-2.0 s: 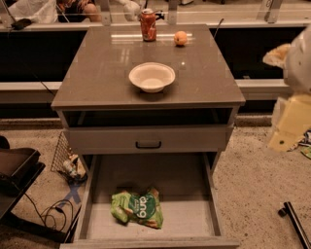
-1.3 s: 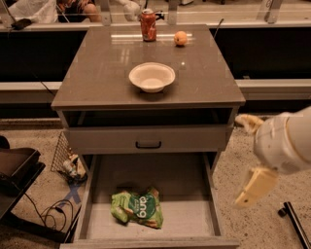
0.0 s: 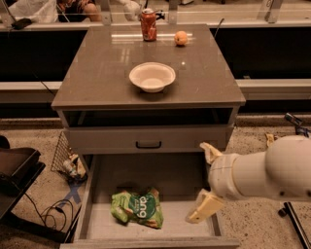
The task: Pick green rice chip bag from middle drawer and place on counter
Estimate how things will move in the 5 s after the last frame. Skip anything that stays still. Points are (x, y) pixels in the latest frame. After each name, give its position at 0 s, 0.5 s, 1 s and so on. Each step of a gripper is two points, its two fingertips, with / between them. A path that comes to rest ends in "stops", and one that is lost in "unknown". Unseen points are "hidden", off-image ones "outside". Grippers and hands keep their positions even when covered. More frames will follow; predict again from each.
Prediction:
robot gripper: (201, 144)/(189, 220) (168, 167)/(154, 235) (147, 175)/(129, 235) (143, 172)/(124, 229) (144, 171)/(126, 225) (147, 172)/(132, 223) (149, 176)/(138, 224) (144, 183)/(135, 219) (138, 190)/(133, 214) (136, 194)/(132, 212) (136, 194)/(132, 210)

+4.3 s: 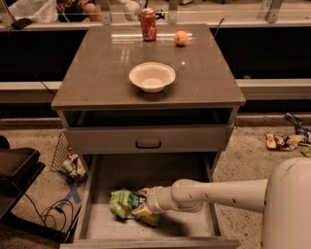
green rice chip bag: (135, 207) (134, 207) (135, 206) (139, 199) (146, 189) (146, 172) (144, 153) (144, 144) (144, 116) (146, 77) (140, 46)
robot gripper: (136, 193)/(132, 213) (136, 194)/(132, 211) (137, 194)/(133, 210) (142, 187)/(139, 202) (150, 175)/(144, 193) (150, 157)/(144, 175) (149, 136)/(141, 156) (150, 127)/(141, 147) (153, 98)/(141, 118) (152, 61)/(143, 78) (146, 33)/(138, 47)

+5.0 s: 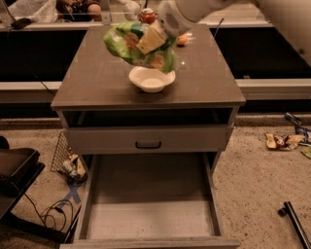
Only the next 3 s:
green rice chip bag: (140, 46) (134, 31) (127, 29) (112, 40) (98, 40) (97, 36) (99, 35)
robot gripper: (146, 33)/(138, 47) (139, 19)/(131, 32) (131, 18)/(124, 31) (116, 30)/(109, 41) (102, 32)/(95, 42) (102, 28)/(94, 38) (103, 27)/(94, 37)

